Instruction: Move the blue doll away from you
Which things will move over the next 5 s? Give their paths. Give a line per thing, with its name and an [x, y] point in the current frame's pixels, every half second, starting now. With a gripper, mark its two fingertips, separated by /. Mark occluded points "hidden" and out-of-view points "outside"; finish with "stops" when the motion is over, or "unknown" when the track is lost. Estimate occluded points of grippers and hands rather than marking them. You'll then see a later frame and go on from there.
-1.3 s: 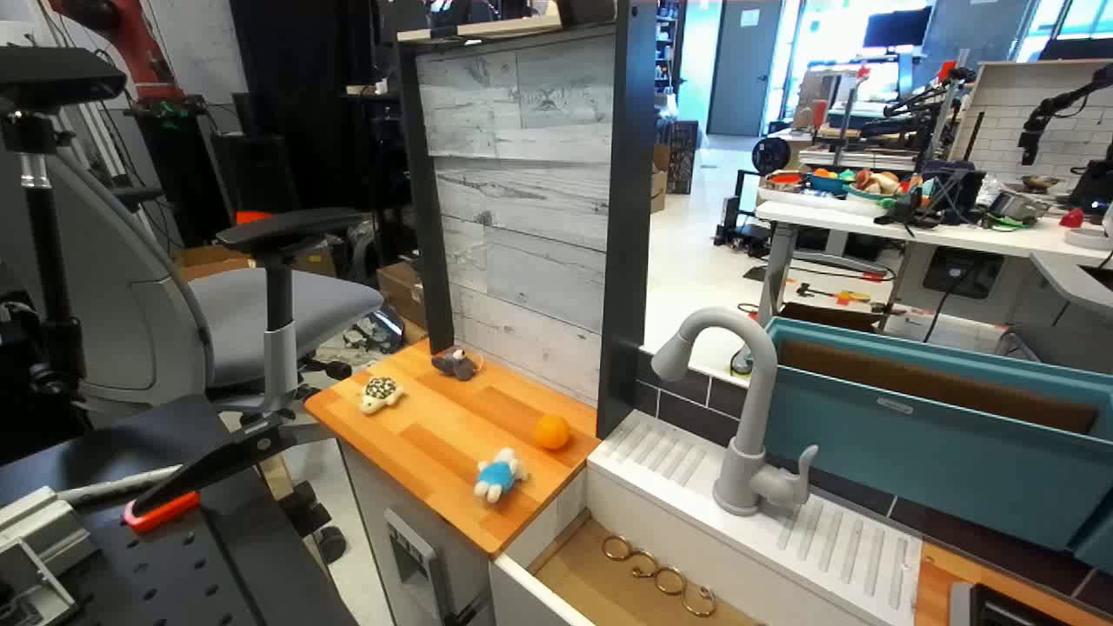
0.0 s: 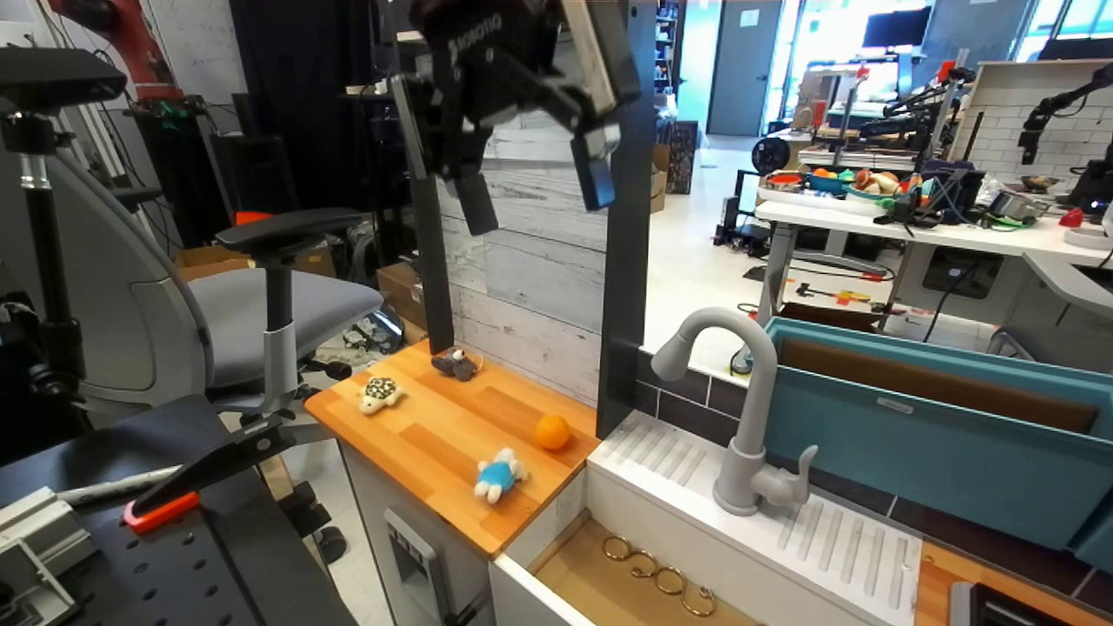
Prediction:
blue and white plush doll: [499, 475] [499, 475] [499, 475] [499, 475] [498, 475] [489, 477] [478, 468] [475, 445] [477, 430] [479, 414] [481, 408]
gripper: [601, 207]/[493, 232] [583, 326]/[504, 328] [558, 379]/[488, 375] [530, 425]/[463, 417] [520, 464]/[453, 451] [512, 477]/[462, 467] [497, 473]/[481, 470] [490, 431]/[478, 430] [498, 398]/[485, 397] [497, 401]/[485, 400] [502, 406]/[476, 406]

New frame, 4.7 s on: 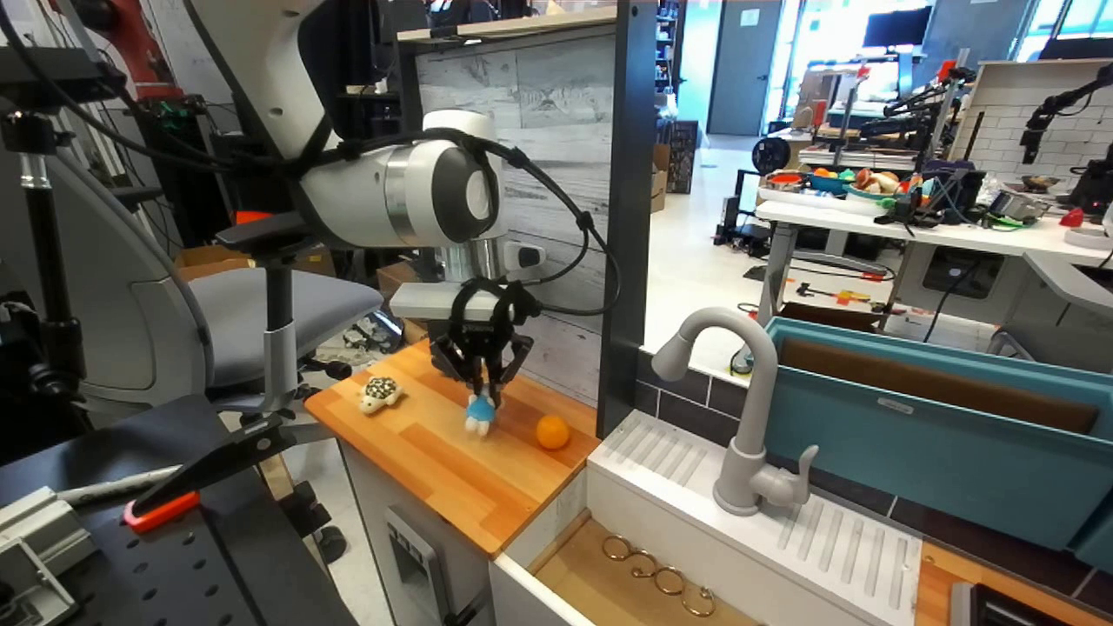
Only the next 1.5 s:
gripper: [496, 405]/[483, 405] [510, 403]/[468, 402] [515, 393]/[452, 391] [479, 387]/[415, 378]

